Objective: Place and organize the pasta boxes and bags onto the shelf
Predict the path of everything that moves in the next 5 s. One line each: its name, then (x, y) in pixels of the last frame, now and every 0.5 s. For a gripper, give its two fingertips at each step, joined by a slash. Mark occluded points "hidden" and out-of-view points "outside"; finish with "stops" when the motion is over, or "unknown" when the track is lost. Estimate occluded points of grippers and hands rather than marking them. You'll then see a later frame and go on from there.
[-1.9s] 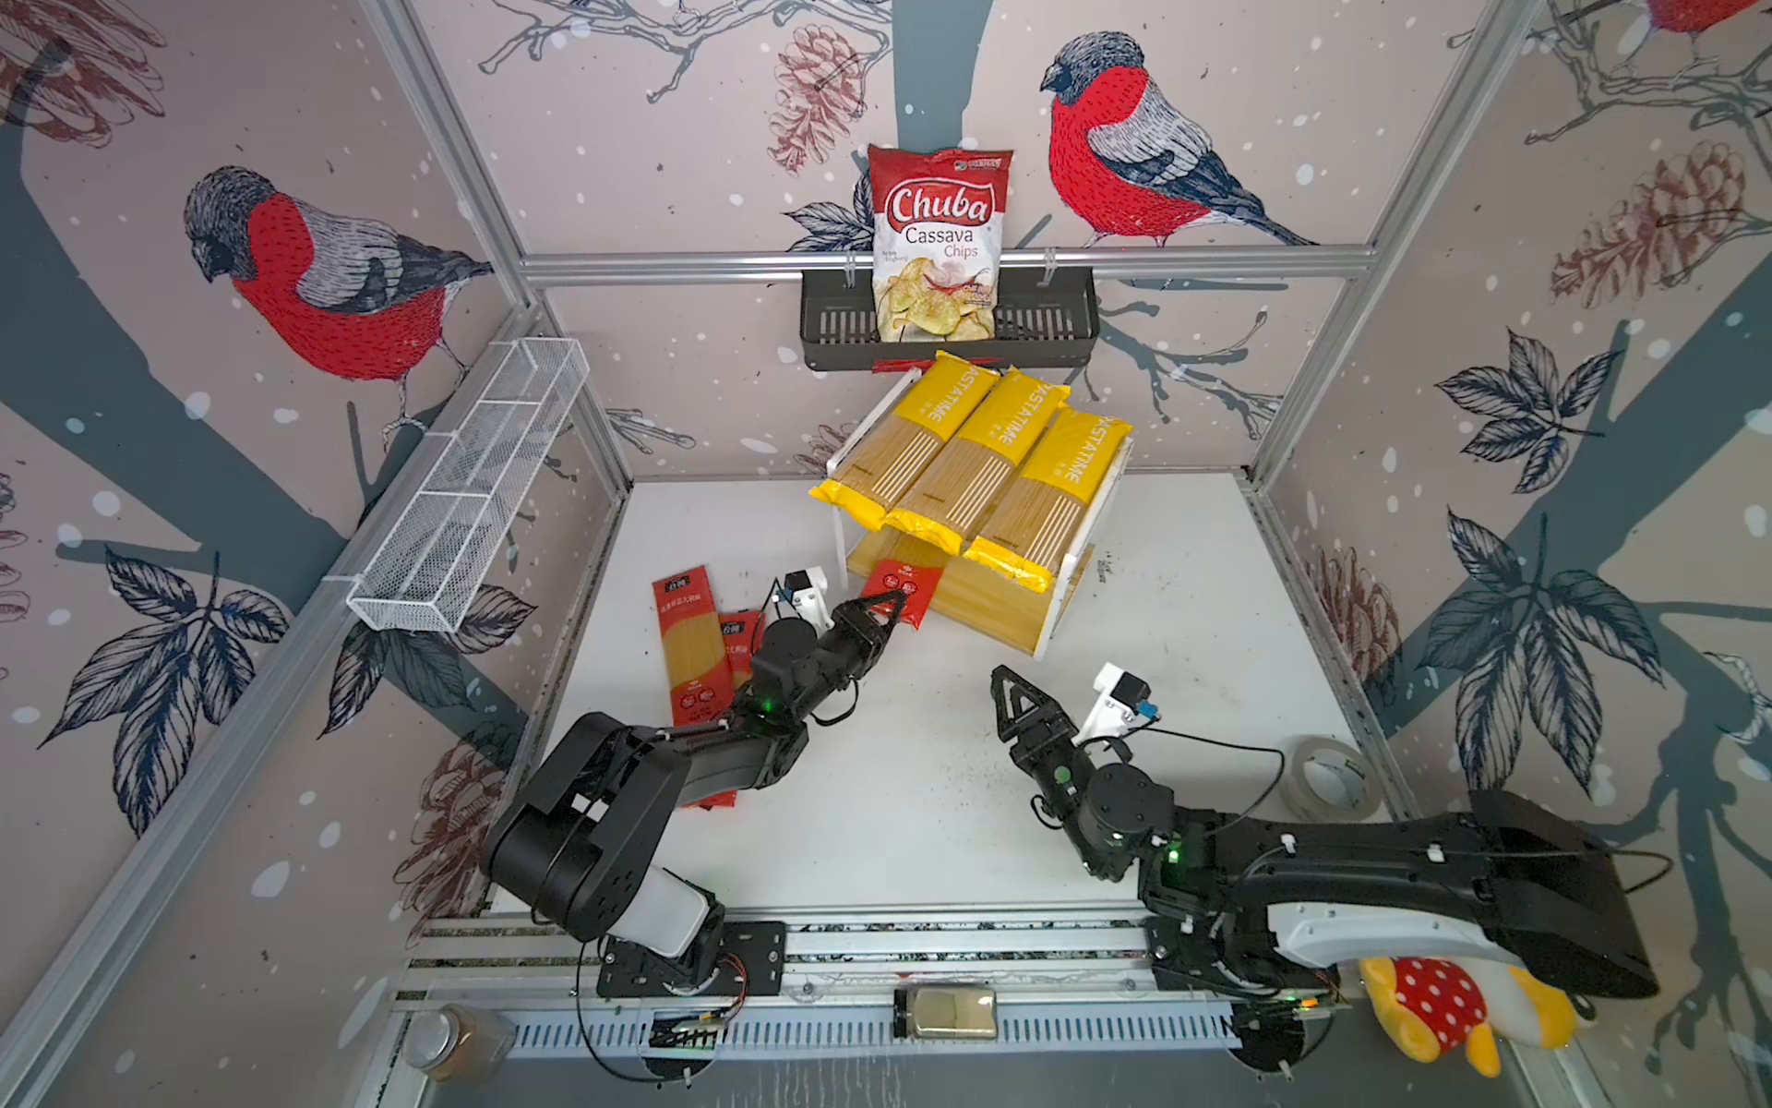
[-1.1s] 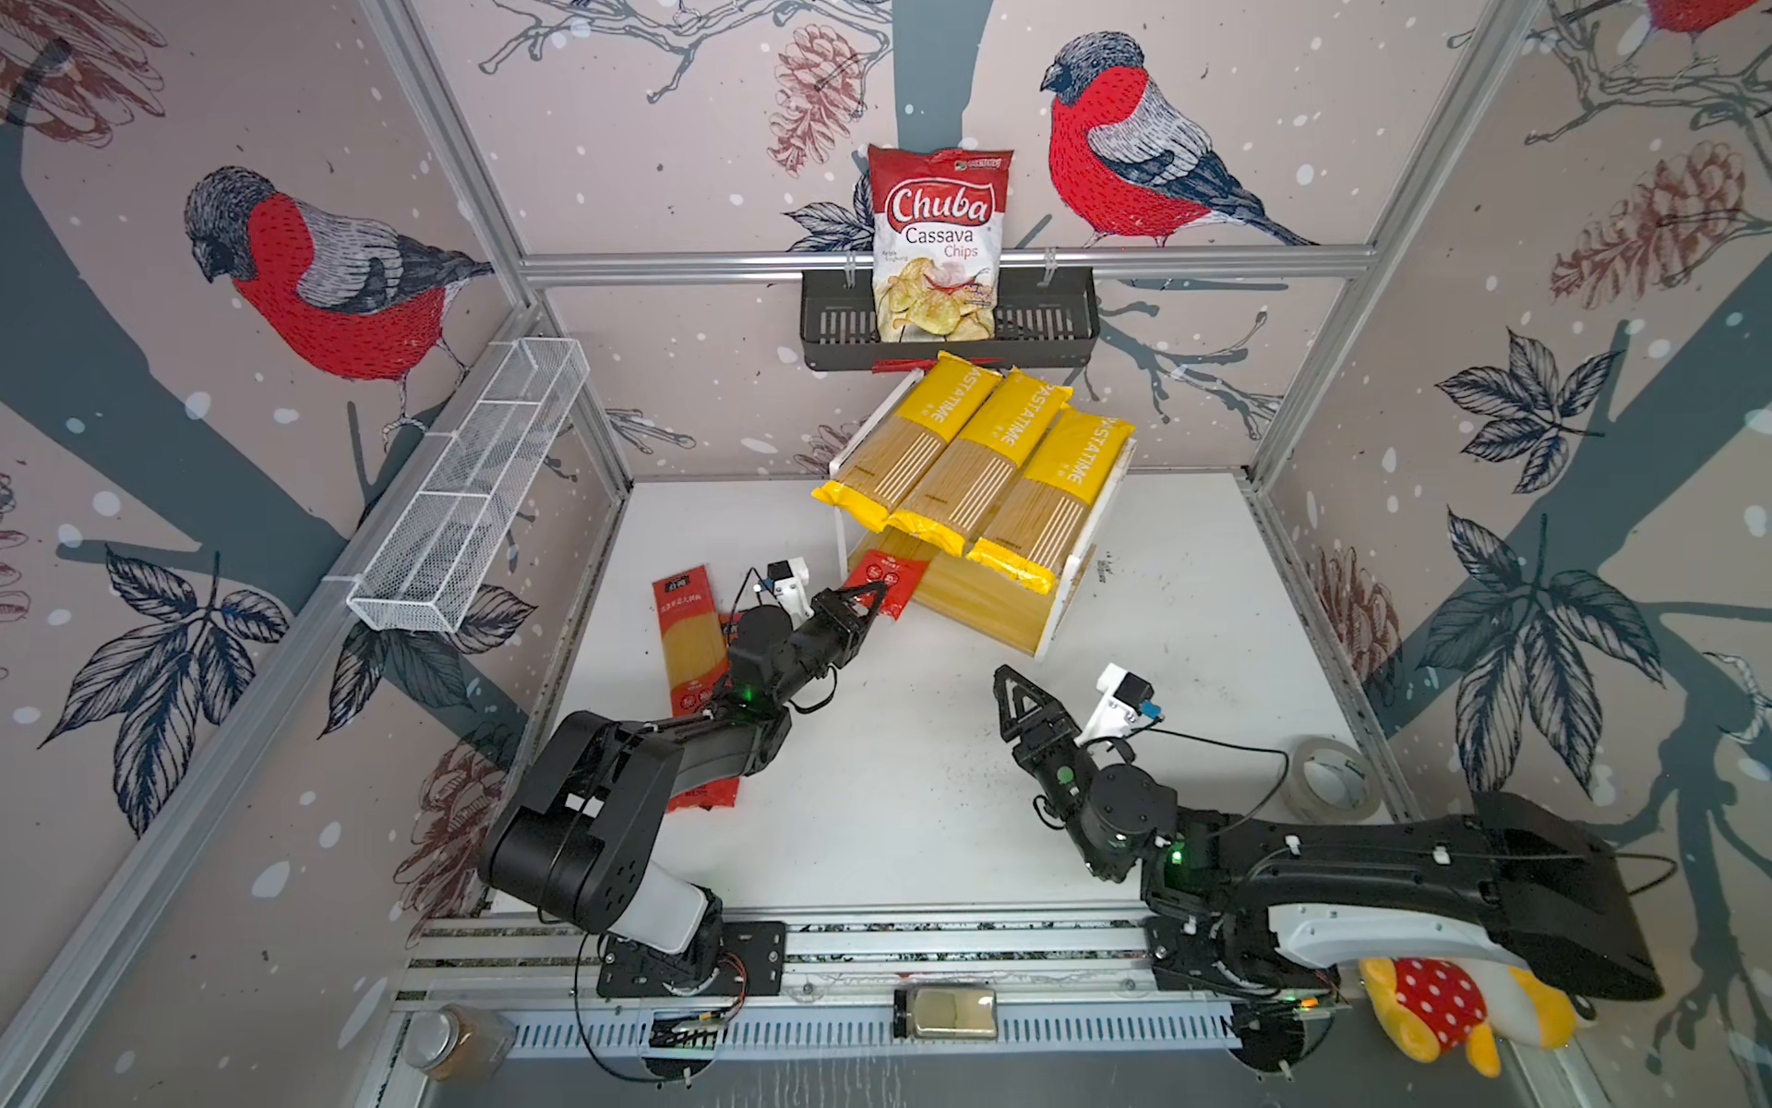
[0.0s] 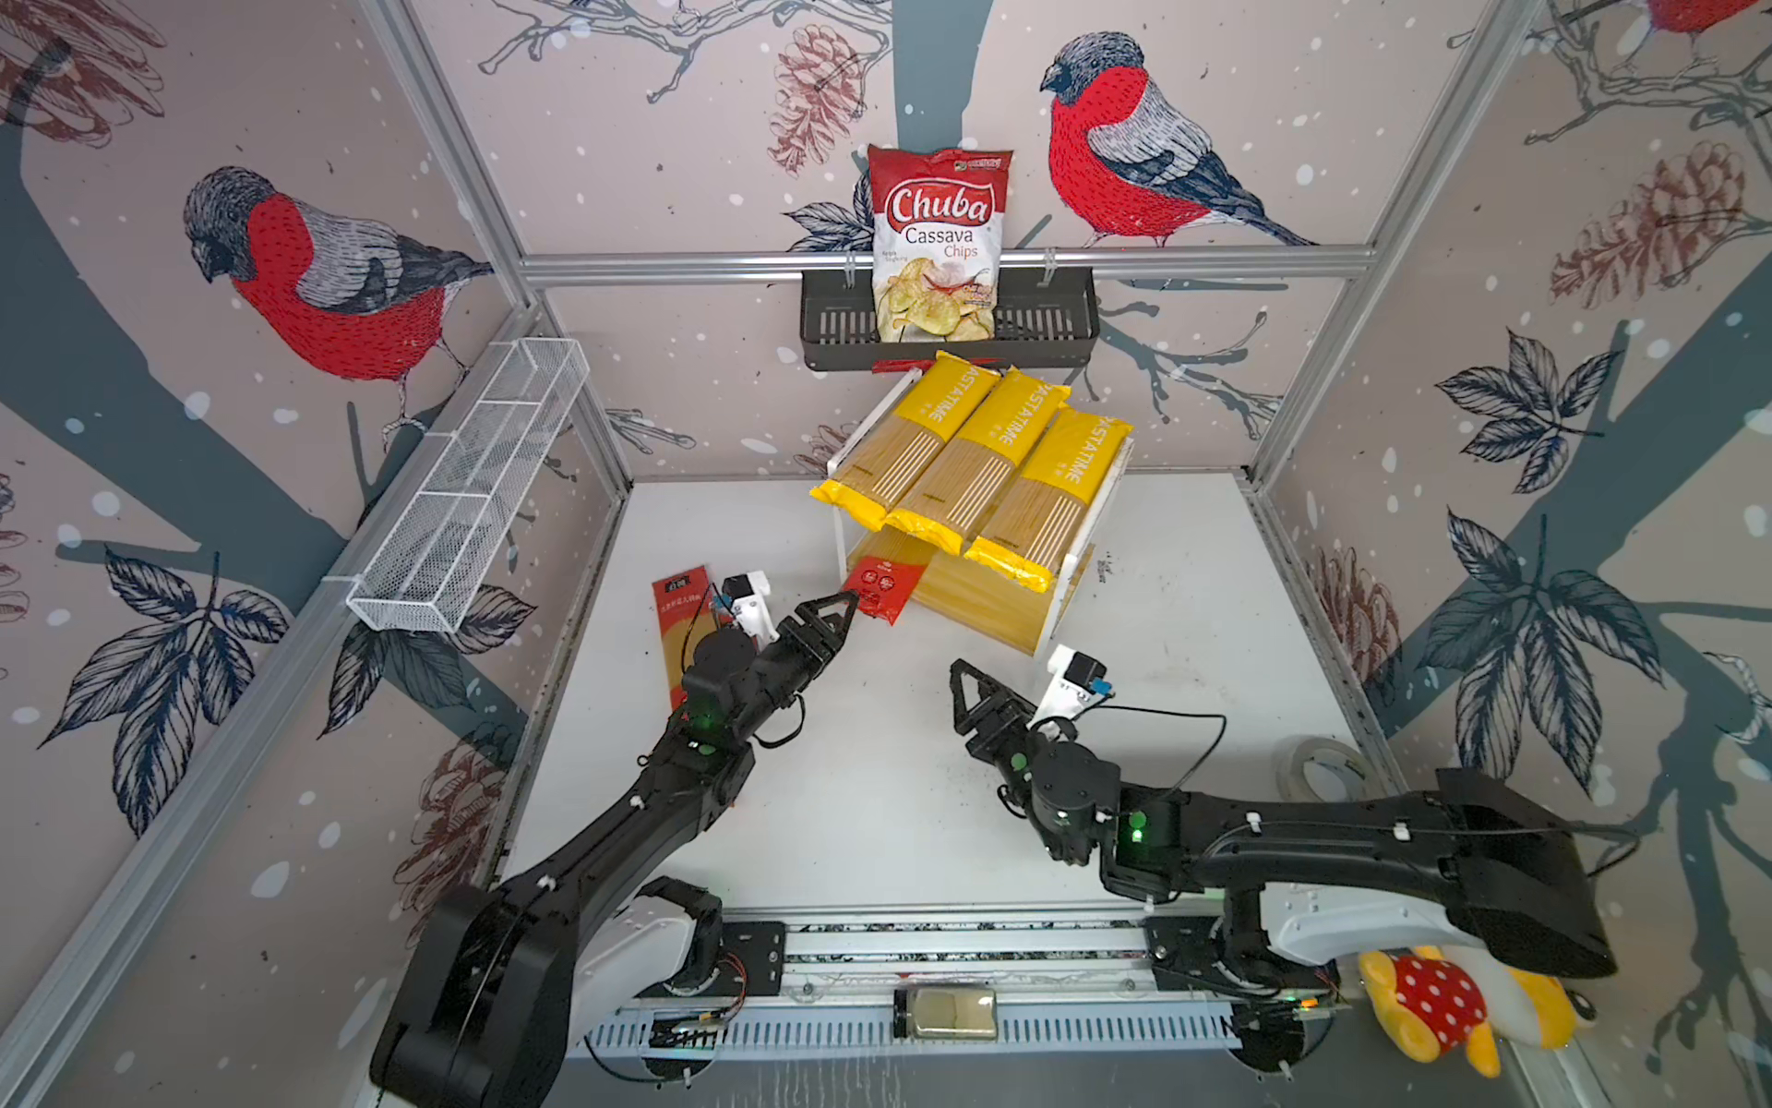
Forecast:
red spaghetti bag: (720, 709) (720, 709) (720, 709) (720, 709) (720, 709) (720, 709) (720, 709) (720, 709) (726, 712) (759, 726) (864, 737)
robot's left gripper: (841, 616)/(856, 596) (781, 654)/(816, 636) (739, 681)/(778, 657) (714, 669)/(756, 647) (709, 702)/(742, 690) (719, 695)/(721, 694) (706, 680)/(708, 680) (709, 677)/(711, 676) (710, 674)/(711, 674) (707, 665)/(709, 664) (722, 665)/(730, 661)
robot's right gripper: (955, 664)/(980, 678) (878, 691)/(915, 696) (844, 746)/(886, 738) (878, 767)/(919, 754) (874, 763)/(912, 749) (830, 761)/(866, 745) (762, 761)/(790, 753) (730, 763)/(757, 765) (728, 759)/(735, 761) (787, 762)/(788, 762) (893, 777)/(894, 777)

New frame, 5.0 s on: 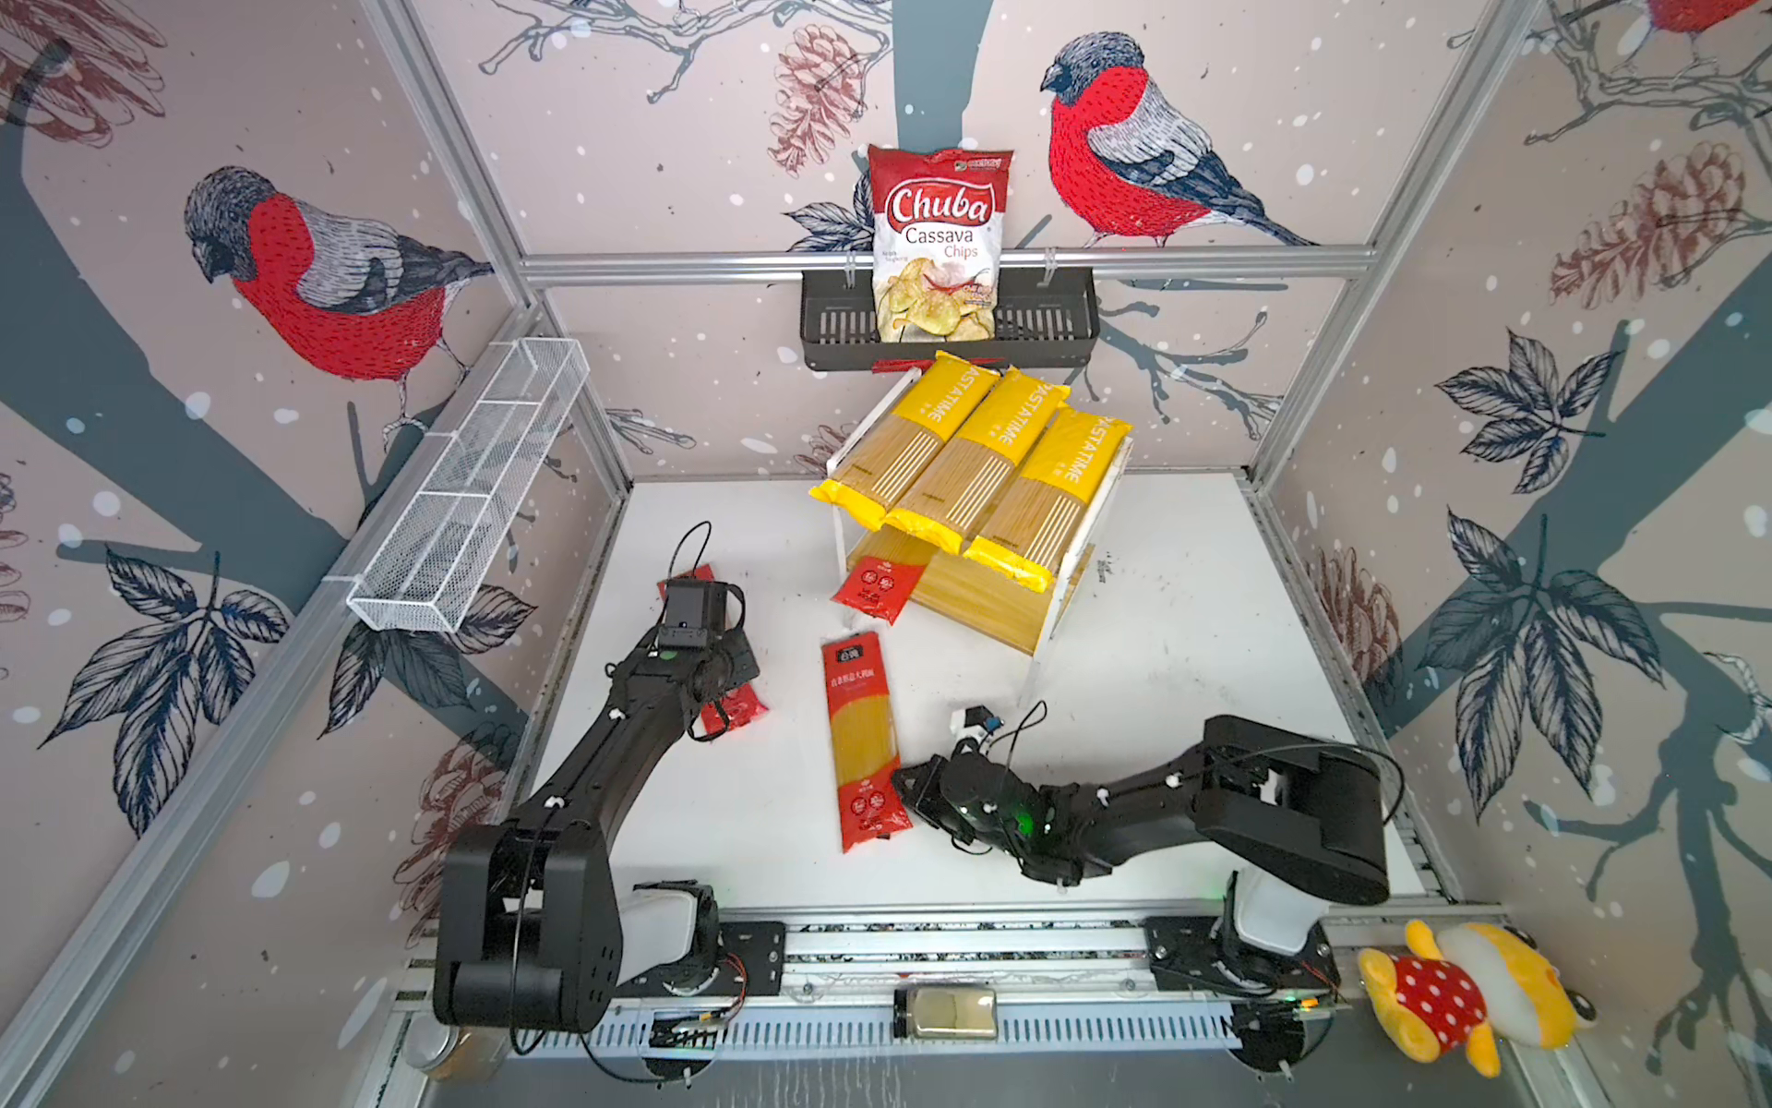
red spaghetti bag: (864, 737) (897, 734) (892, 734) (885, 734) (883, 734) (883, 734) (881, 736) (887, 768) (903, 764) (903, 756) (916, 704)
robot's left gripper: (722, 665)/(730, 661) (744, 663)/(770, 654) (797, 721)/(823, 709) (808, 726)/(834, 714) (827, 732)/(850, 720) (836, 729)/(856, 719) (852, 721)/(857, 719) (841, 712)/(849, 708) (827, 686)/(836, 683) (817, 672)/(832, 667) (793, 668)/(815, 652)
robot's right gripper: (893, 777)/(894, 777) (920, 754)/(928, 762) (925, 752)/(945, 767) (878, 752)/(896, 761) (910, 726)/(937, 739) (897, 707)/(924, 719) (888, 717)/(900, 723) (893, 749)/(896, 751) (908, 737)/(911, 739) (909, 732)/(912, 734) (926, 681)/(929, 682)

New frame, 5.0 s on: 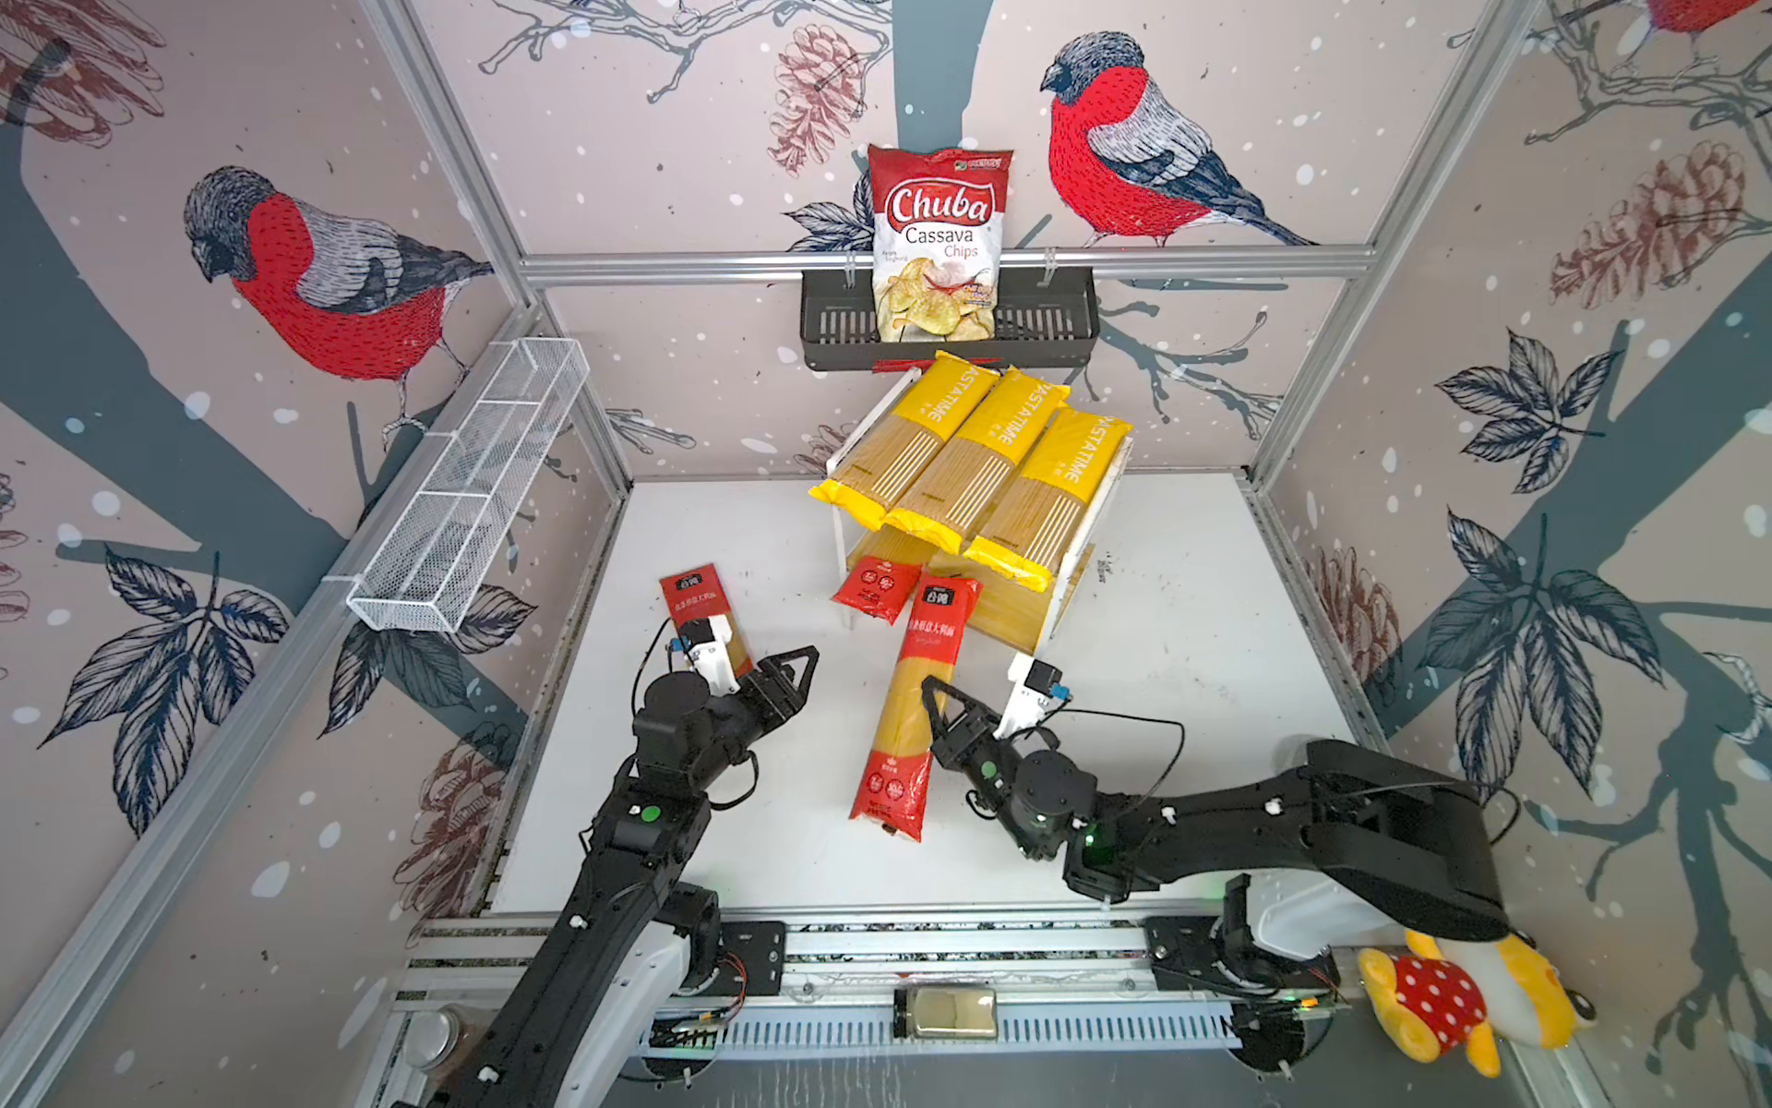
red spaghetti bag: (916, 704) (930, 662) (927, 651) (930, 648) (936, 645) (936, 645) (936, 643) (930, 637) (925, 634) (943, 618) (963, 592)
robot's left gripper: (793, 668)/(815, 652) (843, 698)/(856, 685) (869, 714)/(882, 698) (874, 687)/(880, 679) (883, 682)/(889, 675) (883, 682)/(890, 675) (896, 679)/(902, 674) (889, 675)/(892, 672) (883, 667)/(886, 665) (896, 655)/(900, 653) (932, 610)/(935, 608)
robot's right gripper: (926, 681)/(929, 682) (954, 622)/(956, 624) (953, 606)/(954, 608) (954, 610)/(955, 612) (963, 610)/(964, 612) (960, 611)/(961, 614) (960, 613)/(961, 615) (954, 613)/(956, 627) (966, 637)/(966, 653) (995, 671)/(1001, 684) (1047, 684)/(1055, 700)

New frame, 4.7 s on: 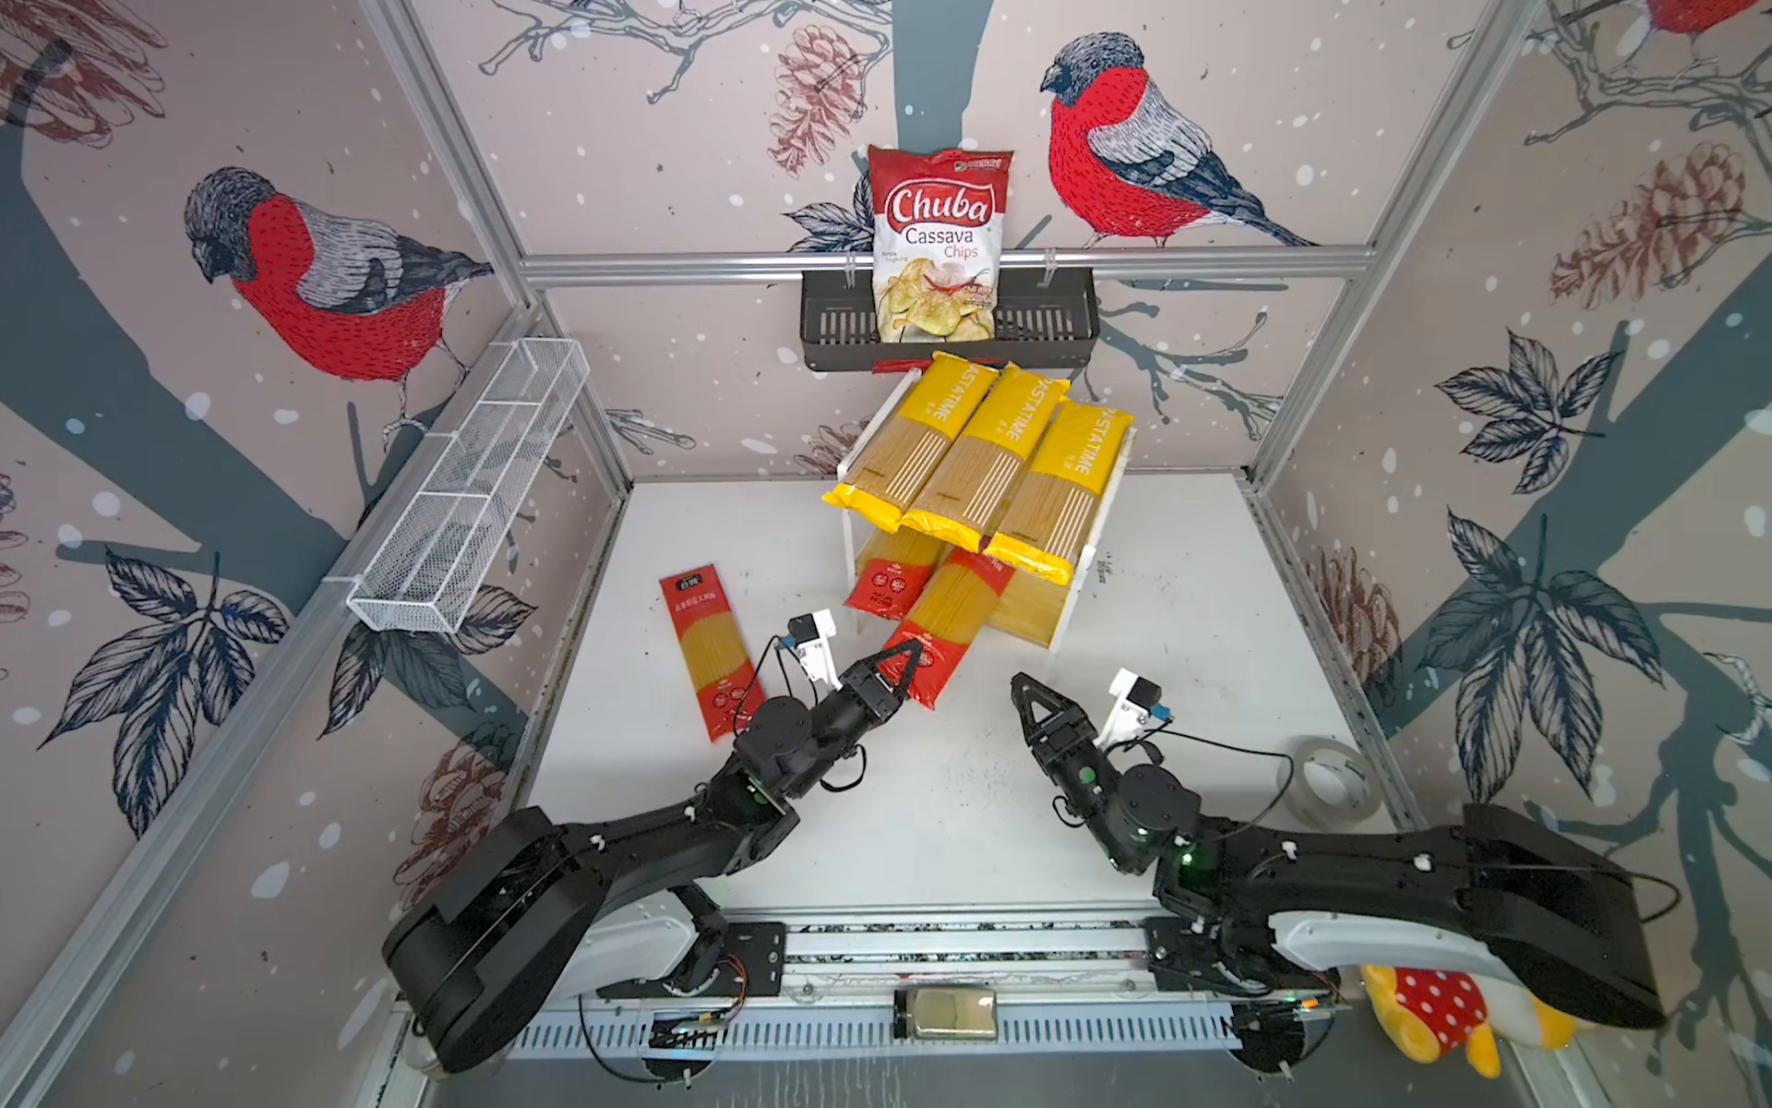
red spaghetti bag: (950, 612) (971, 579) (985, 560) (983, 566) (982, 567) (979, 561) (976, 551) stops
robot's left gripper: (915, 644)/(918, 642) (941, 599)/(945, 596) (950, 618)/(961, 610) (929, 650)/(950, 634) (959, 661)/(975, 647) (962, 638)/(967, 632) (964, 625)/(967, 622) (955, 622)/(957, 619) (960, 620)/(965, 610) (952, 636)/(964, 621) (921, 683)/(948, 674)
robot's right gripper: (1017, 677)/(1024, 691) (1065, 683)/(1073, 700) (1074, 680)/(1084, 697) (1069, 675)/(1080, 691) (1061, 673)/(1073, 688) (1058, 675)/(1071, 690) (1053, 676)/(1068, 691) (1045, 675)/(1060, 690) (1045, 673)/(1060, 688) (1042, 673)/(1057, 688) (1017, 667)/(1035, 682)

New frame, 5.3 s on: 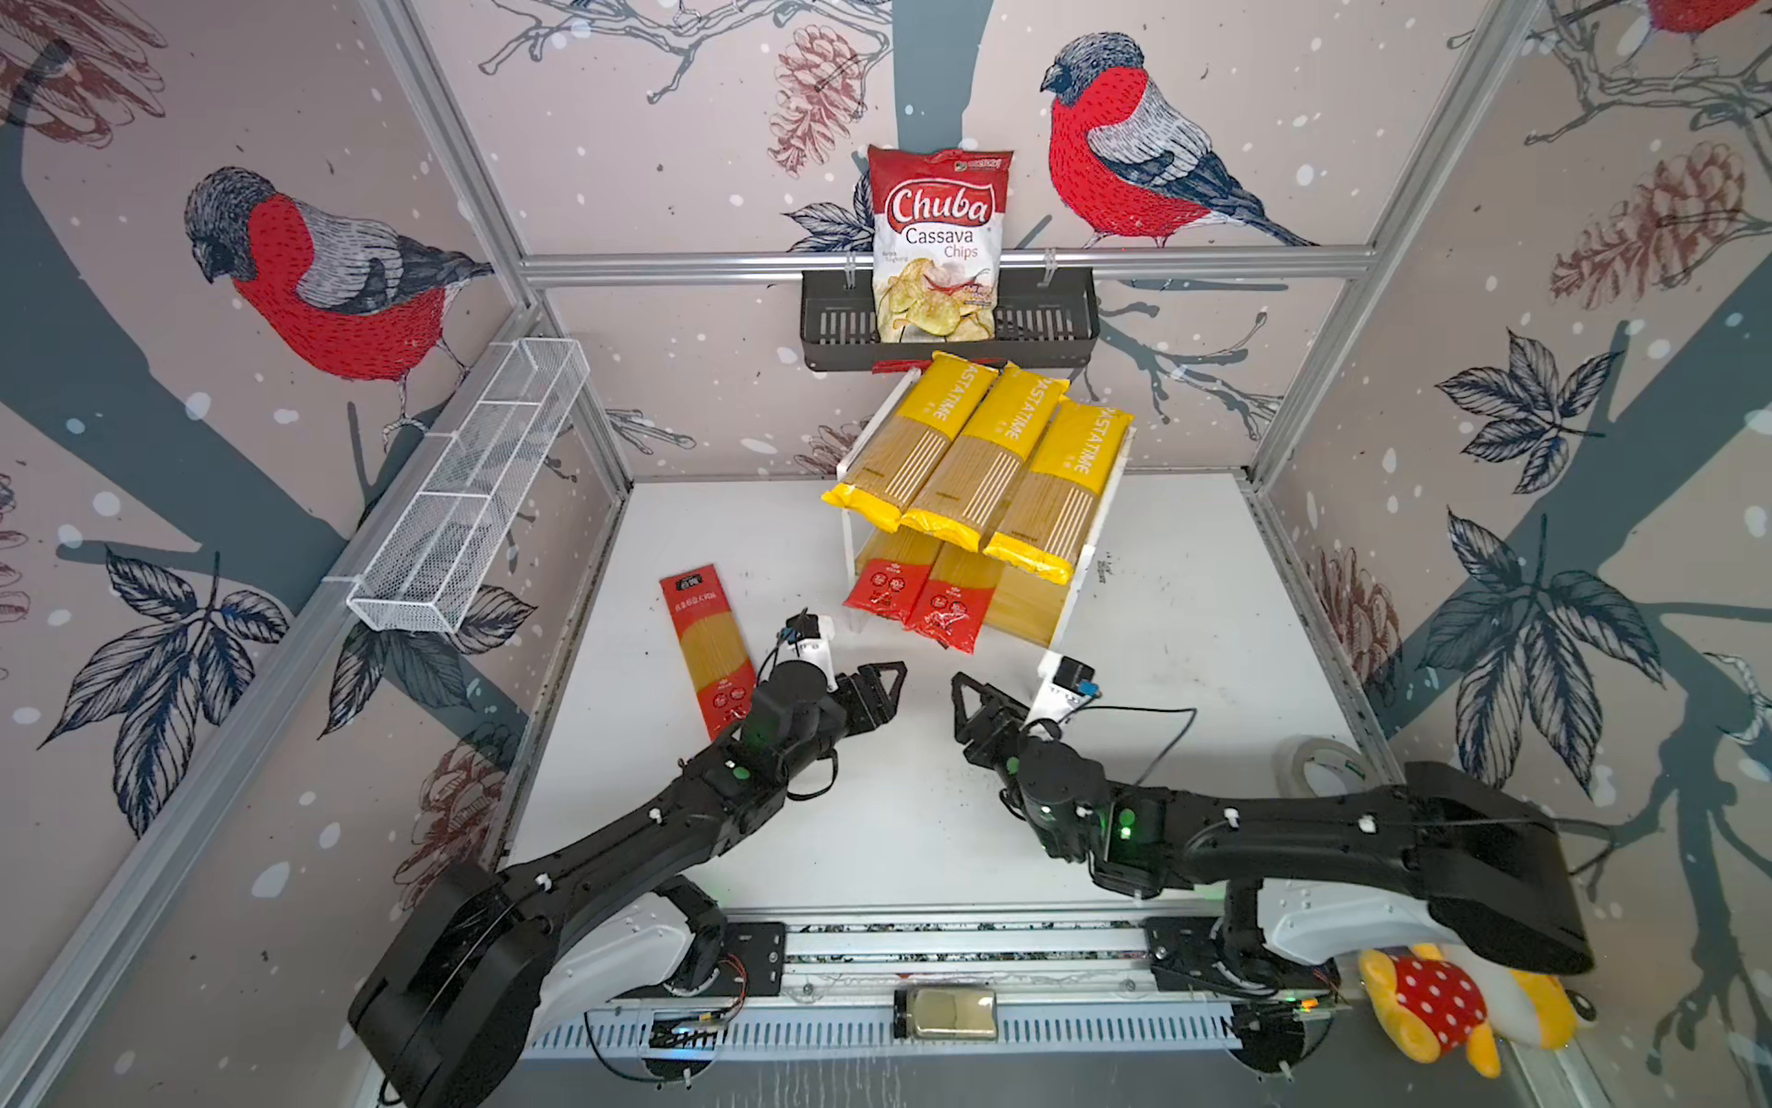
red spaghetti bag: (712, 648) (712, 648) (712, 649) (713, 650) (714, 651) (755, 690) (817, 729) (833, 752) stops
robot's left gripper: (868, 677)/(903, 667) (735, 664)/(774, 641) (691, 652)/(736, 625) (690, 656)/(735, 629) (693, 658)/(738, 632) (704, 674)/(745, 646) (769, 733)/(808, 708) (763, 740)/(801, 713) (761, 737)/(795, 712) (787, 737)/(809, 722) (793, 735)/(798, 732)
robot's right gripper: (956, 676)/(981, 687) (813, 715)/(846, 710) (750, 731)/(780, 723) (748, 711)/(777, 709) (753, 713)/(754, 713) (787, 728)/(789, 728) (895, 775)/(896, 775) (860, 819)/(876, 806) (848, 747)/(876, 745) (845, 734)/(873, 736) (815, 747)/(833, 748)

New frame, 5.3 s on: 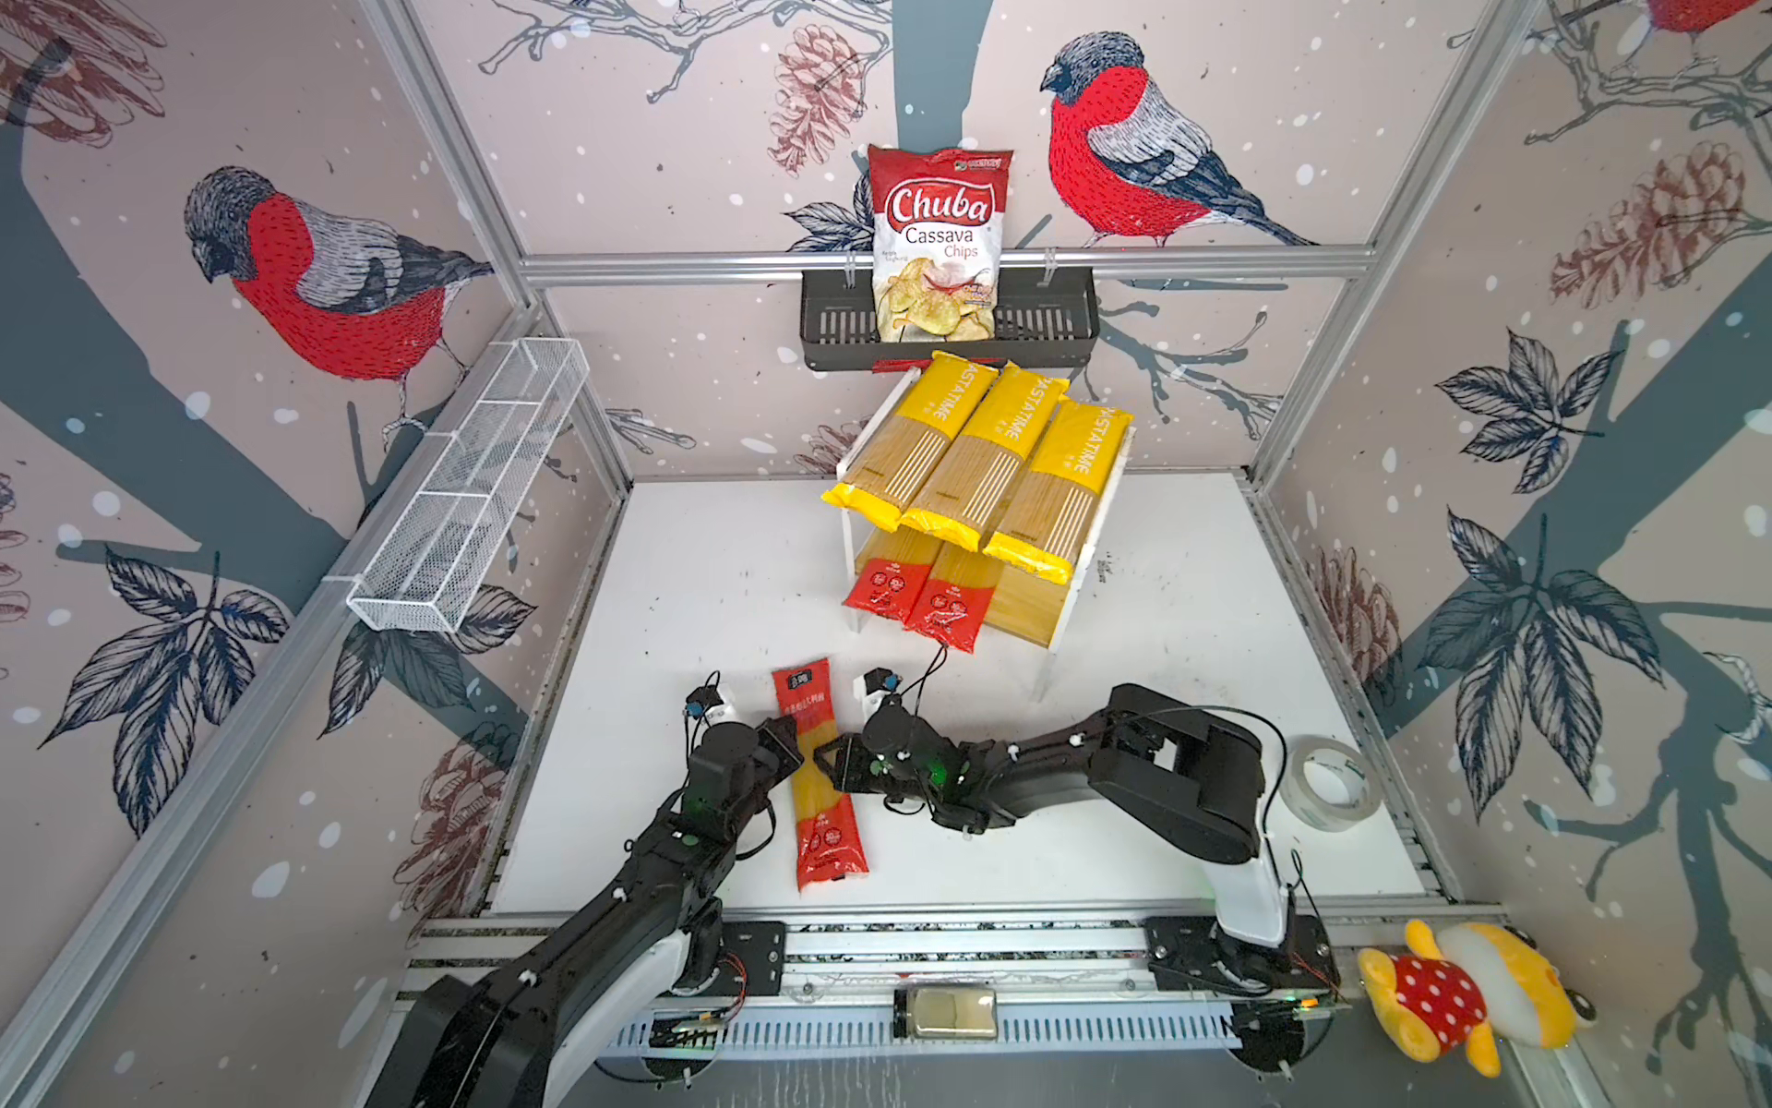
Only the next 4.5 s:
red spaghetti bag: (817, 770) (805, 775) (856, 729) (942, 678) (975, 663) (986, 659) (987, 656) (995, 699) (988, 798) (988, 798)
robot's left gripper: (786, 723)/(792, 719) (751, 669)/(761, 661) (788, 651)/(812, 641) (842, 681)/(875, 674) (893, 714)/(915, 709) (924, 703)/(942, 700) (955, 695)/(965, 695) (961, 695)/(966, 694) (960, 700)/(971, 700) (943, 753)/(964, 753)
robot's right gripper: (813, 756)/(821, 757) (793, 764)/(800, 763) (857, 718)/(864, 717) (948, 648)/(953, 649) (998, 620)/(1002, 622) (998, 618)/(1001, 621) (1005, 616)/(1009, 620) (1022, 623)/(1031, 635) (1022, 669)/(1041, 681) (1025, 754)/(1052, 771)

